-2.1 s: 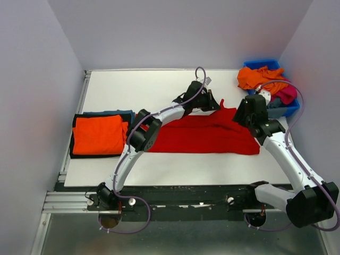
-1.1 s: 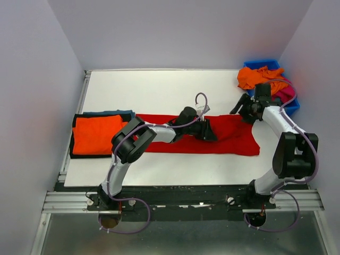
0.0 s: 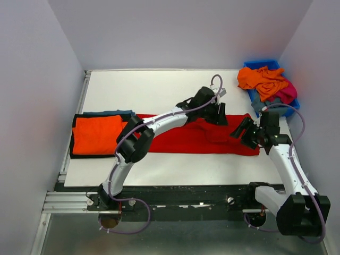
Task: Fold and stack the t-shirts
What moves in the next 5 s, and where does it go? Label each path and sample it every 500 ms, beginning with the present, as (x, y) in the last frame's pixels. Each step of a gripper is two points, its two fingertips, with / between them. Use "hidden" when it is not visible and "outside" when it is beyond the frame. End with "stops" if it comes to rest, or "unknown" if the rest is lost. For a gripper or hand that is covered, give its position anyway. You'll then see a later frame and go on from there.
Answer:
robot's left gripper: (222, 123)/(227, 124) (222, 131)/(229, 134) (224, 126)/(230, 129) (223, 134)/(223, 134) (220, 137)/(220, 137) (210, 154)/(213, 157) (211, 142)/(216, 146) (191, 117)/(191, 117) (180, 114)/(180, 114) (181, 117)/(181, 117) (182, 117)/(182, 117)
robot's right gripper: (231, 135)/(240, 142) (239, 131)/(248, 139) (240, 130)/(249, 138) (241, 130)/(250, 138) (239, 131)/(248, 139) (231, 128)/(240, 136) (226, 134)/(233, 142) (234, 134)/(234, 134) (228, 134)/(228, 134) (203, 117)/(203, 117) (198, 132)/(198, 132)

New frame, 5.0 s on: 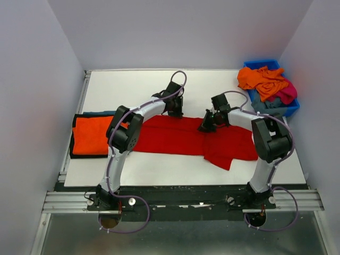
robot's left gripper: (182, 117)/(182, 117) (182, 118)/(182, 118) (182, 117)/(182, 117) (183, 113)/(183, 113) (170, 119)/(170, 119) (159, 119)/(159, 119) (158, 118)/(158, 118) (158, 119)/(158, 119) (155, 129)/(155, 129) (151, 124)/(151, 124) (159, 132)/(159, 132)
robot's right gripper: (197, 131)/(197, 131) (200, 127)/(200, 127) (193, 130)/(193, 130) (194, 132)/(194, 132) (188, 129)/(188, 129) (176, 125)/(176, 125) (171, 130)/(171, 130) (175, 129)/(175, 129) (194, 128)/(194, 128) (228, 131)/(228, 131) (224, 128)/(224, 128)

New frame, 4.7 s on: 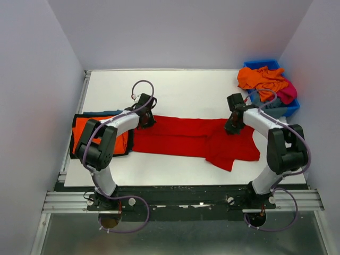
red t-shirt: (197, 140) (195, 142) (192, 144) (191, 145) (191, 145) (189, 141) (185, 134) (184, 133) (184, 133) (184, 132) (184, 130)
robot's left gripper: (152, 125)/(152, 125) (161, 141)/(161, 141) (174, 176)/(174, 176) (165, 126)/(173, 124) (173, 114)/(180, 112) (178, 105)/(178, 105) (169, 100)/(169, 100) (169, 100)/(169, 100) (169, 100)/(169, 100) (170, 97)/(170, 97) (158, 107)/(167, 102)
robot's right gripper: (229, 133)/(229, 133) (215, 123)/(215, 123) (189, 109)/(189, 109) (209, 110)/(216, 113) (212, 124)/(219, 128) (205, 110)/(213, 115) (207, 104)/(215, 108) (209, 109)/(210, 110) (208, 108)/(208, 108) (206, 112)/(212, 113) (206, 141)/(213, 142)

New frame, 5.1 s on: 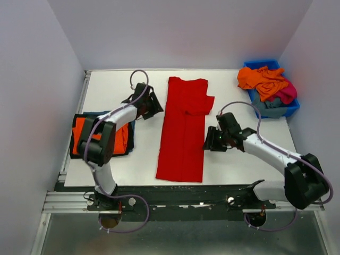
red t-shirt: (184, 129) (184, 129) (184, 129) (184, 129) (184, 129) (184, 129) (184, 128) (185, 119) (185, 112) stops
robot's left gripper: (154, 115)/(162, 110) (147, 157)/(154, 155) (154, 170)/(159, 168) (149, 169)/(158, 166) (153, 172)/(161, 169) (156, 173)/(160, 172) (162, 175)/(162, 175) (167, 138)/(167, 138) (170, 112)/(170, 112) (168, 108)/(173, 103) (159, 124)/(167, 119)
robot's right gripper: (203, 148)/(211, 150) (198, 178)/(204, 179) (200, 179)/(200, 179) (200, 179)/(200, 179) (200, 179)/(200, 179) (200, 179)/(200, 179) (202, 178)/(202, 178) (205, 143)/(205, 143) (202, 118)/(202, 118) (198, 109)/(208, 114) (204, 130)/(210, 132)

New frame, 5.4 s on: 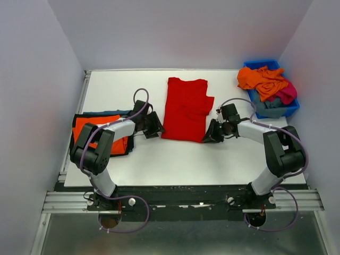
red t-shirt: (186, 109) (186, 110) (187, 118) (188, 126) (188, 128) (188, 122) (189, 114) (188, 112) (187, 110) (186, 111) (185, 115)
robot's left gripper: (158, 135)/(165, 131) (159, 136)/(165, 133) (166, 136)/(166, 136) (168, 149)/(168, 149) (164, 142)/(164, 142) (167, 109)/(167, 109) (170, 101)/(170, 101) (167, 100)/(167, 100) (158, 104)/(167, 97) (161, 110)/(168, 104) (168, 107)/(168, 107)
robot's right gripper: (203, 141)/(204, 141) (202, 142)/(202, 142) (202, 142)/(202, 142) (209, 148)/(209, 148) (214, 136)/(214, 136) (210, 109)/(210, 109) (206, 100)/(206, 100) (204, 93)/(204, 93) (200, 92)/(207, 96) (197, 105)/(206, 108) (200, 123)/(210, 126)

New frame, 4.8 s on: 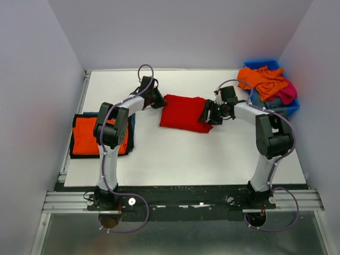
red t-shirt: (185, 114) (186, 116) (185, 117) (184, 116) (180, 119) (153, 117) (108, 127) (103, 136) stops
robot's left gripper: (166, 104)/(166, 104) (165, 109)/(171, 106) (167, 106)/(171, 104) (170, 103)/(170, 103) (166, 104)/(166, 104) (130, 101)/(130, 101) (73, 119)/(73, 119) (66, 132)/(66, 132) (72, 127)/(75, 122) (61, 118)/(66, 110) (82, 119)/(82, 119)
robot's right gripper: (198, 121)/(207, 124) (202, 114)/(212, 118) (201, 108)/(208, 110) (198, 109)/(198, 109) (199, 106)/(199, 106) (173, 107)/(173, 107) (119, 119)/(119, 119) (111, 126)/(111, 126) (113, 119)/(114, 119) (123, 117)/(125, 116) (112, 144)/(112, 144)

